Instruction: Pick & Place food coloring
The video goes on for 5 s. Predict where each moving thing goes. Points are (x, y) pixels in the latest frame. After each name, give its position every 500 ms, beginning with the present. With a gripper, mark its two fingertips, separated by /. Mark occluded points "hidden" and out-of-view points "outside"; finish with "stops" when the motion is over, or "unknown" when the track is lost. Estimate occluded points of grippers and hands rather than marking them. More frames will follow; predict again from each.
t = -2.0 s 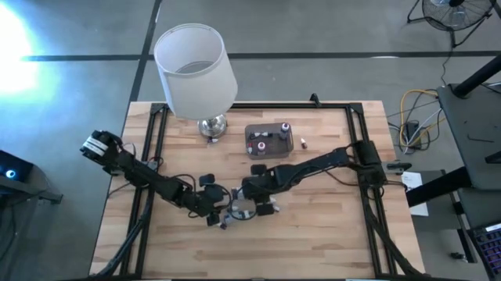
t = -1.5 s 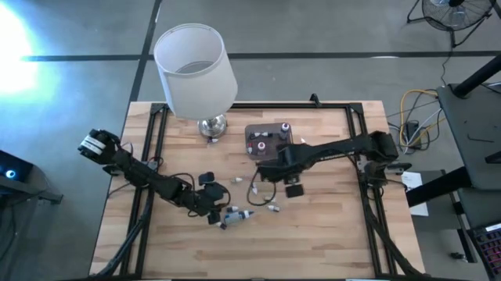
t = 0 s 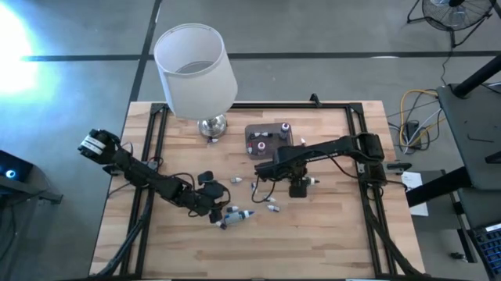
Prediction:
robot's right gripper: (303, 181)/(303, 170) (307, 176)/(318, 180) (309, 190)/(315, 182) (314, 192)/(314, 181) (312, 193)/(313, 183) (316, 189)/(316, 185) (319, 187)/(319, 183) (313, 193)/(313, 181) (311, 190)/(311, 183) (315, 177)/(315, 171) (336, 163)/(333, 158)

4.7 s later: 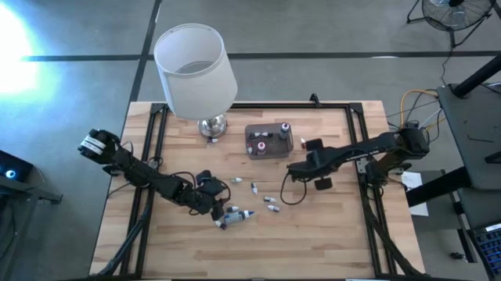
large dark-capped food coloring bottle: hidden hidden hidden hidden (320, 166) (320, 166) (318, 166) (317, 166) (313, 153) (292, 135) (286, 134)
robot's right gripper: (317, 165)/(315, 160) (337, 164)/(334, 159) (332, 163)/(328, 157) (324, 177)/(324, 167) (328, 162)/(335, 167) (326, 157)/(331, 164) (327, 161)/(332, 168) (326, 161)/(330, 167) (317, 139)/(322, 140) (293, 117)/(298, 115) (283, 124)/(288, 123)

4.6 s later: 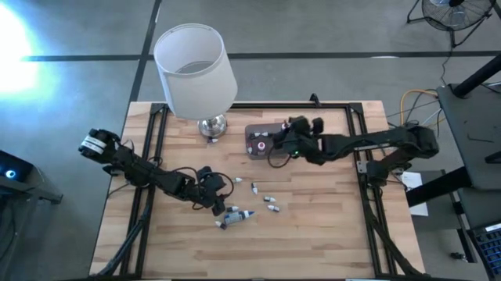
large dark-capped food coloring bottle: (287, 131) (286, 135) (286, 138) stops
robot's left gripper: (228, 186)/(231, 194) (228, 186)/(231, 194) (228, 187)/(231, 194) (228, 188)/(231, 196) (231, 198)/(232, 207) (225, 214)/(225, 223) (227, 217)/(229, 225) (228, 220)/(230, 228) (228, 218)/(231, 226) (229, 215)/(232, 223) (230, 213)/(233, 220)
robot's right gripper: (286, 120)/(292, 118) (281, 126)/(287, 125) (283, 132)/(290, 131) (284, 132)/(292, 130) (283, 181)/(287, 175) (266, 213)/(266, 203) (252, 223)/(249, 214) (250, 215)/(248, 205) (247, 218)/(245, 209) (246, 220)/(243, 211) (246, 216)/(244, 207)

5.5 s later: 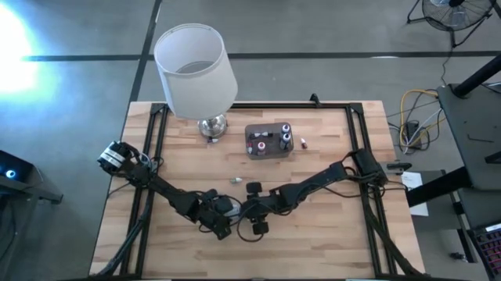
large blue food coloring bottle: (236, 211) (241, 205) hidden (312, 186) (320, 189) (319, 191) (319, 192) hidden hidden hidden hidden
robot's left gripper: (230, 212)/(233, 220) (230, 210)/(233, 218) (232, 195)/(236, 203) stops
robot's right gripper: (244, 214)/(243, 206) (253, 204)/(252, 199) (296, 182)/(294, 176) (319, 190)/(320, 184) (324, 195)/(327, 189) (322, 192)/(326, 185) (316, 184)/(321, 175) (327, 188)/(336, 183) (319, 197)/(328, 192) (317, 192)/(326, 188) (317, 191)/(326, 188)

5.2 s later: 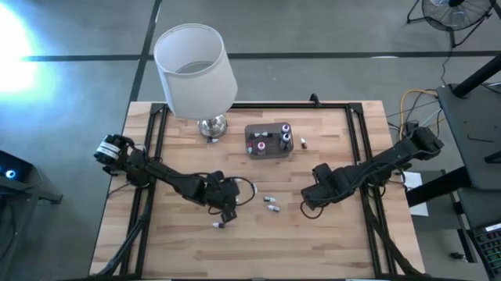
robot's right gripper: (318, 191)/(325, 188) (312, 181)/(316, 178) (289, 139)/(292, 136) (277, 147)/(280, 143) (278, 148)/(282, 142) (312, 151)/(318, 147) (303, 148)/(309, 145) (289, 144)/(295, 142) (307, 148)/(314, 146) (301, 147)/(309, 144) (304, 144)/(306, 143)

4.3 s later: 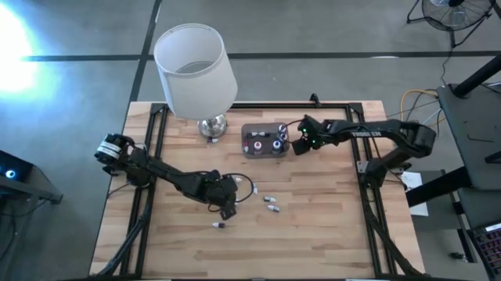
small green food coloring bottle: (236, 180) (236, 180) (236, 180) (236, 180) (236, 180) (236, 180) (236, 178) (247, 160) (252, 122) (255, 137) (255, 138)
robot's left gripper: (231, 192)/(235, 200) (231, 192)/(235, 199) (231, 192)/(235, 199) (228, 191)/(232, 199) (225, 172)/(229, 179) (237, 176)/(237, 184) (237, 178)/(238, 184) (248, 158)/(248, 159) (253, 120)/(255, 122) (250, 131)/(253, 135) (239, 162)/(241, 168)
robot's right gripper: (302, 146)/(309, 144) (302, 145)/(307, 142) (300, 140)/(302, 139) (272, 123)/(275, 123) (279, 126)/(287, 120) (300, 144)/(309, 136) (302, 148)/(311, 141) (303, 145)/(312, 139) (299, 148)/(308, 142) (288, 176)/(295, 166) (281, 214)/(285, 201)

